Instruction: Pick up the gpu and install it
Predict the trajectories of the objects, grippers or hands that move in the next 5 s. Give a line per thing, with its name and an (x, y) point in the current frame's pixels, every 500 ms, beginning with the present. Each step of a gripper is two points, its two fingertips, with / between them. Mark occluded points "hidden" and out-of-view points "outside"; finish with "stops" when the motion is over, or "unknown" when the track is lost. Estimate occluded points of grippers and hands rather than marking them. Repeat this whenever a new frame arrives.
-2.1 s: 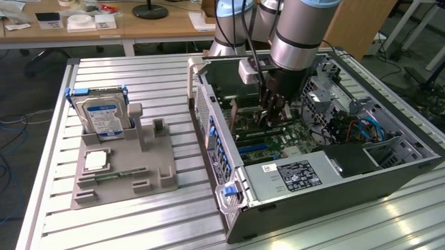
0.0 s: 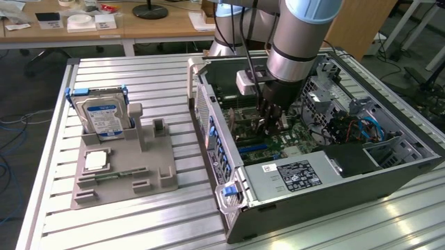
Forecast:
graphics card: (259, 130) (259, 131) (259, 133) (259, 134) (259, 136) (258, 137) stops
gripper: (262, 130)/(264, 137) (261, 132)/(263, 138) (260, 134)/(263, 140) (260, 135)/(263, 141) (260, 137)/(262, 143) (259, 138)/(261, 144) (257, 139)/(259, 145) stops

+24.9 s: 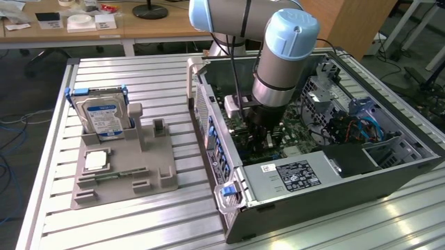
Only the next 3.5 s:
gripper: (251, 147)/(253, 153) (251, 147)/(253, 153) (251, 145)/(254, 154) (251, 143)/(255, 151) (253, 138)/(256, 147) (254, 134)/(258, 142) (256, 128)/(260, 137) (257, 127)/(261, 135)

